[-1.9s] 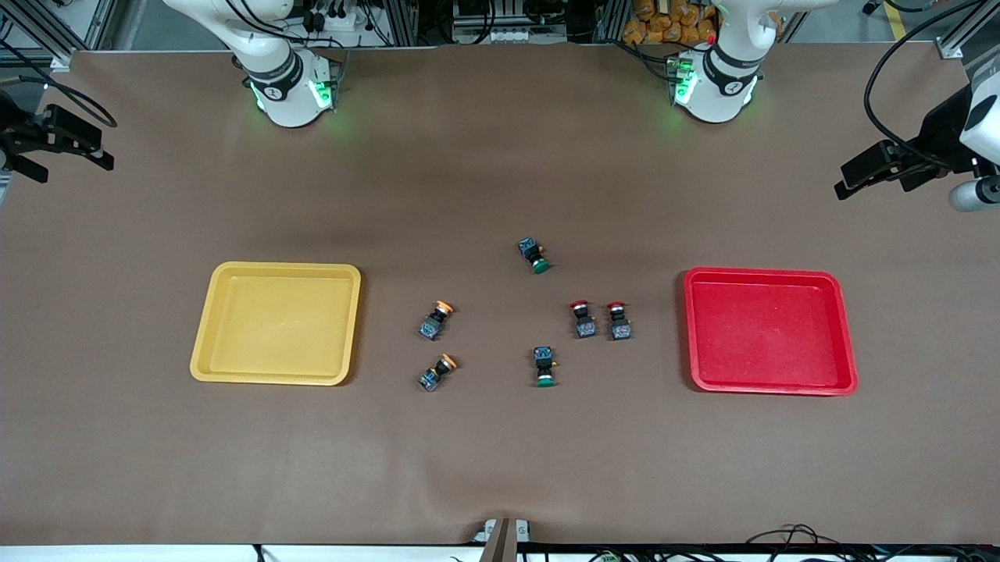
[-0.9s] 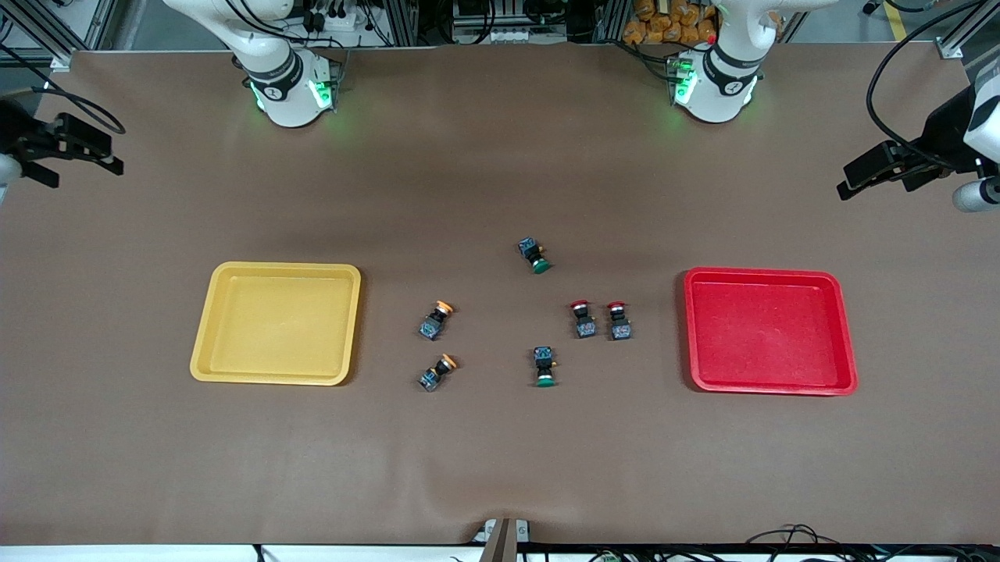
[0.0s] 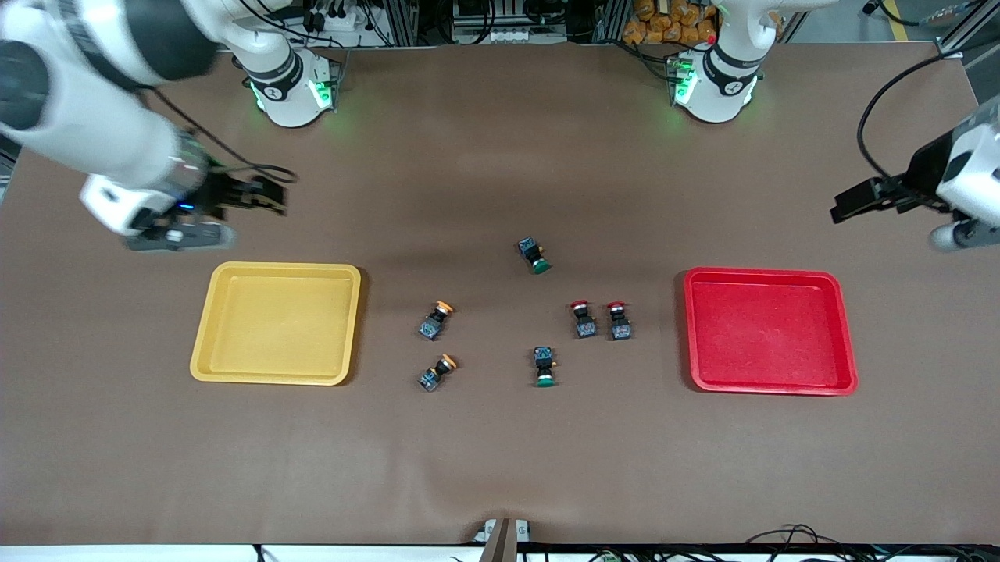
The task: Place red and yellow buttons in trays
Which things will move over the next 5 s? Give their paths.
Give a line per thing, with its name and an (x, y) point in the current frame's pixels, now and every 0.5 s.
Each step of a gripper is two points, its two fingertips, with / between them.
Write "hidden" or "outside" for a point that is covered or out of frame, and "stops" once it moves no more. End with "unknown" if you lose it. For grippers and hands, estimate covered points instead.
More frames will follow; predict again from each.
yellow push button: (436, 320) (436, 320) (436, 320) (436, 320) (436, 320) (430, 320) (407, 311) (261, 233) (195, 220) (210, 273) (228, 317)
red push button: (619, 320) (619, 320) (619, 320) (619, 320) (619, 320) (619, 320) (621, 320) (642, 319) (685, 318) (749, 317) (791, 319)
robot's left gripper: (836, 218)/(894, 208) (782, 269)/(835, 262) (715, 315)/(764, 312) (650, 330)/(694, 322) (618, 335)/(661, 326) (612, 335)/(652, 327) (608, 329)/(645, 321) (620, 328)/(638, 324) (695, 335)/(715, 331) (769, 325)/(789, 325) (778, 321)/(797, 322)
robot's right gripper: (225, 215)/(279, 210) (329, 246)/(379, 249) (403, 282)/(445, 293) (413, 313)/(451, 326) (415, 319)/(450, 332) (424, 326)/(440, 333) (407, 322)/(424, 329) (280, 239)/(303, 246) (144, 214)/(168, 217) (170, 278)/(191, 280) (225, 325)/(243, 325)

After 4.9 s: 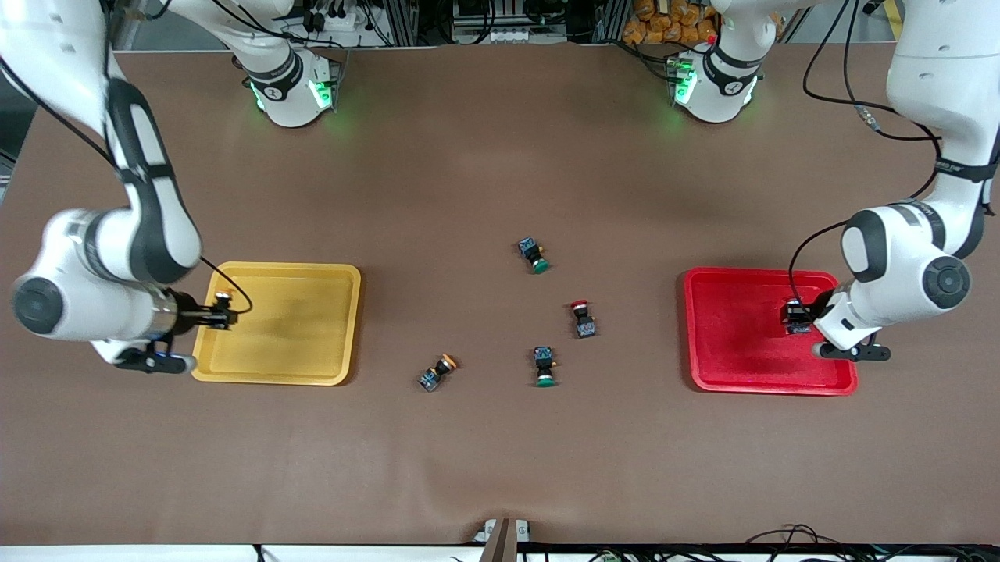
yellow push button: (220, 311) (237, 324) (245, 328) stops
yellow push button: (437, 372) (437, 372) (437, 372) (437, 372) (437, 372) (437, 372) (437, 372) (437, 372) (439, 374) (407, 336) (324, 283)
red push button: (583, 318) (583, 318) (583, 318) (583, 318) (583, 318) (583, 319) (584, 320) (674, 319) (722, 317) stops
robot's left gripper: (784, 321)/(803, 321) (769, 323)/(805, 325) (724, 318)/(766, 316) (634, 316)/(674, 306) (581, 326)/(619, 313) (566, 329)/(602, 317) (580, 335)/(598, 328) (668, 330)/(690, 326) (717, 326)/(739, 324) (722, 328)/(741, 328) (717, 328)/(757, 327)
robot's right gripper: (215, 316)/(234, 318) (234, 332)/(251, 333) (226, 329)/(258, 330) (225, 313)/(265, 314) (318, 318)/(357, 334) (412, 348)/(436, 380) (420, 366)/(442, 399) (421, 372)/(439, 398) (425, 382)/(434, 394) (401, 344)/(412, 356) (306, 292)/(321, 299)

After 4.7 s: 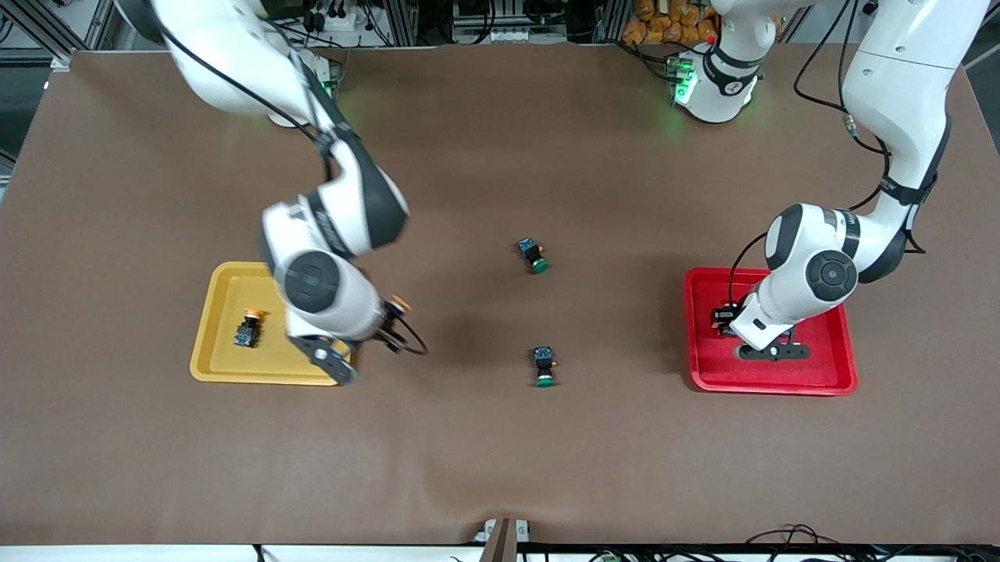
yellow push button: (389, 315) (291, 269) (298, 299) (304, 320) stops
robot's left gripper: (718, 326)/(742, 326) (736, 326)/(781, 326) (812, 283)/(872, 284) (839, 243)/(906, 245) (837, 239)/(904, 243) (844, 237)/(912, 239) (845, 208)/(916, 208) (840, 210)/(909, 211) (872, 203)/(943, 201) (869, 200)/(940, 199) (864, 196)/(933, 194)
robot's right gripper: (372, 323)/(385, 334) (275, 281)/(291, 286) (273, 318)/(287, 321) (298, 331)/(312, 334) (293, 327)/(317, 331) (229, 301)/(271, 304) (119, 239)/(168, 237) (24, 191)/(87, 188) (30, 179)/(96, 174) (20, 150)/(89, 144) (5, 145)/(74, 141)

